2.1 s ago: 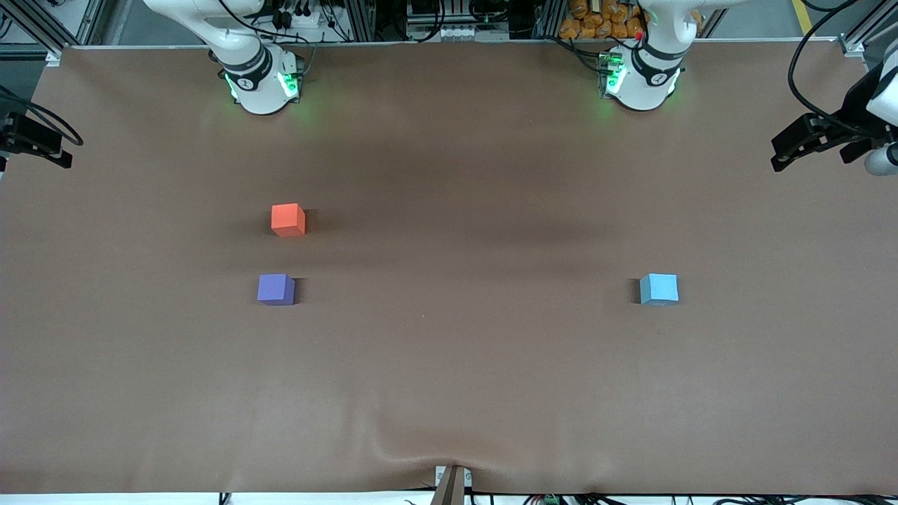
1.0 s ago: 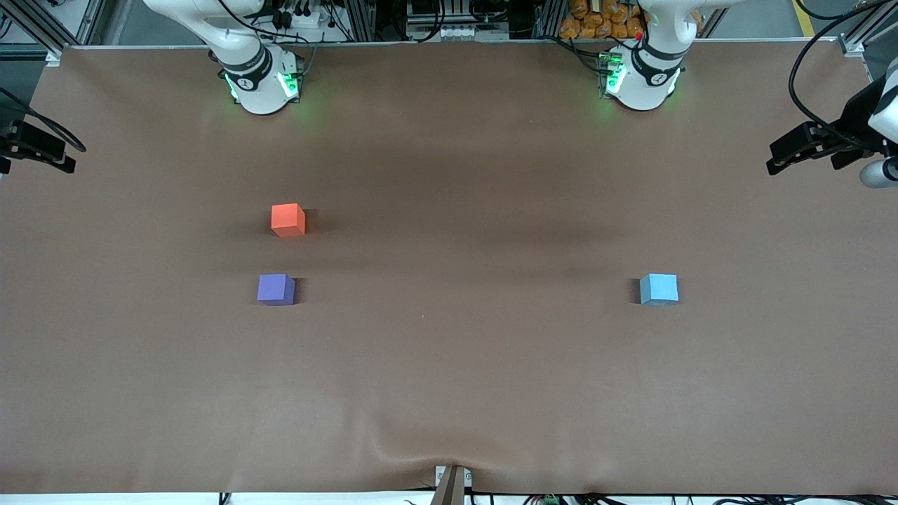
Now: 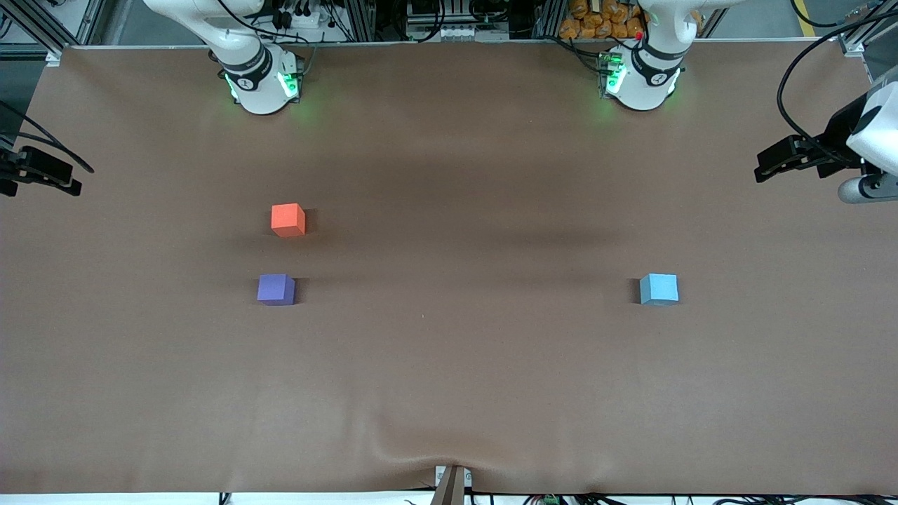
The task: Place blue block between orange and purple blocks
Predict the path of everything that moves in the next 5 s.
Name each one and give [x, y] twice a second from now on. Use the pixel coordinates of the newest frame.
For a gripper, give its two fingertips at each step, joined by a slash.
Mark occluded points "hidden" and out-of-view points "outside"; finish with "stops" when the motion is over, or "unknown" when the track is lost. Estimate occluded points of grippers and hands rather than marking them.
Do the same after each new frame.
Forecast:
robot's left gripper: [759, 177]/[816, 172] [740, 201]/[793, 197] [671, 267]/[715, 266] [655, 270]/[695, 269] [649, 278]/[686, 277] [644, 287]/[680, 286] [644, 290]/[667, 290] [601, 287]/[624, 291] [494, 259]/[519, 265] [412, 235]/[436, 238] [393, 232]/[416, 235]
robot's right gripper: [18, 190]/[77, 190] [17, 190]/[76, 189] [15, 190]/[73, 189] [15, 190]/[73, 189] [15, 190]/[73, 189] [17, 191]/[75, 189] [16, 192]/[74, 191] [8, 207]/[68, 206] [28, 257]/[87, 254] [190, 331]/[235, 323] [245, 313]/[285, 303]

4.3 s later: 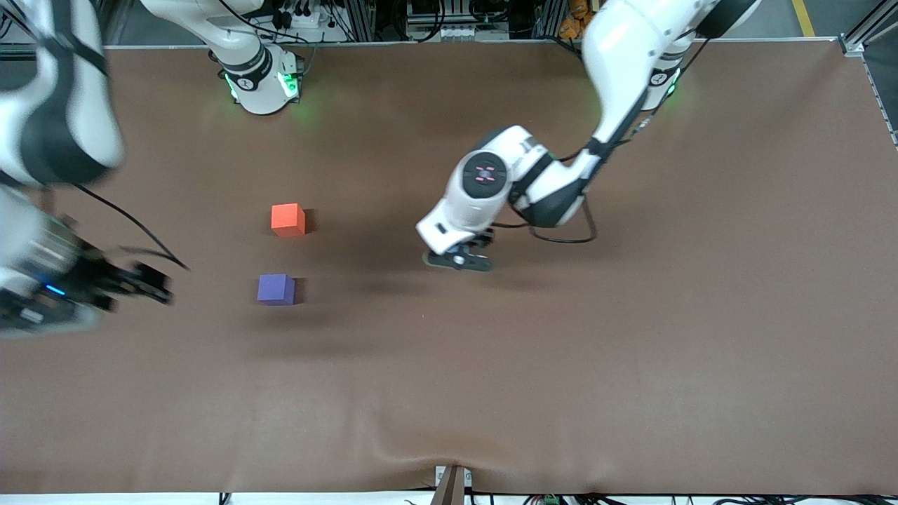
blue block: hidden hidden hidden [408, 236] [406, 234] [404, 232] [391, 236] [377, 242] [343, 247] [290, 253] [278, 255]
robot's left gripper: [436, 240]/[461, 243] [396, 232]/[418, 235] [388, 234]/[421, 237] [433, 230]/[474, 227] [557, 237]/[608, 235] [702, 238]/[761, 233] [760, 220]/[821, 216] [761, 207]/[820, 205] [760, 205]/[820, 204] [756, 205]/[816, 204] [749, 205]/[808, 204]
robot's right gripper: [116, 307]/[168, 300] [223, 331]/[264, 323] [291, 290]/[328, 281] [325, 268]/[362, 267] [379, 234]/[414, 238] [382, 233]/[417, 237] [392, 230]/[425, 232] [395, 232]/[415, 233] [306, 248]/[326, 250] [246, 253]/[265, 253] [265, 257]/[284, 255]

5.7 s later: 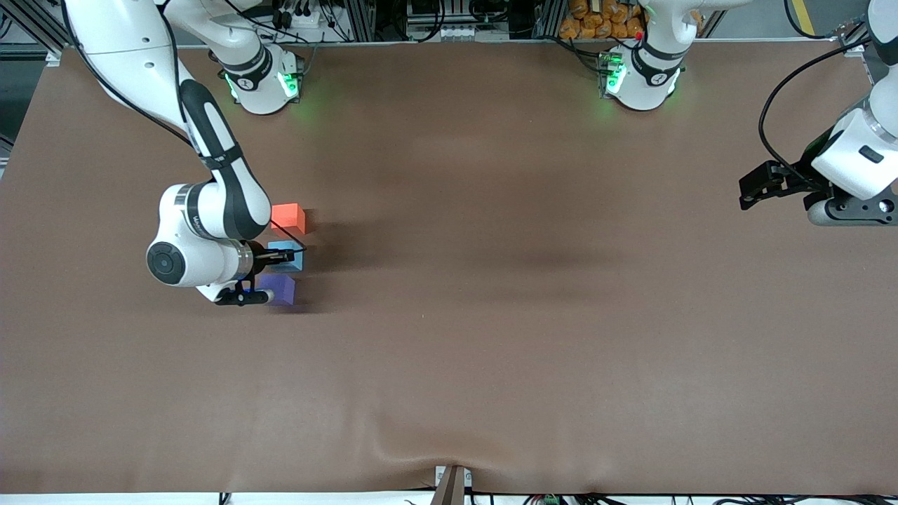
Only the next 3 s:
robot's left gripper: [745, 205]/[803, 205] [744, 205]/[802, 205] [744, 205]/[802, 205] [743, 205]/[802, 206] [744, 205]/[802, 206] [747, 203]/[806, 203] [759, 188]/[820, 187]
robot's right gripper: [272, 256]/[291, 255] [267, 256]/[292, 255] [218, 254]/[254, 253] [87, 239]/[138, 239] [44, 189]/[97, 189] [43, 186]/[97, 184] [43, 180]/[98, 177]

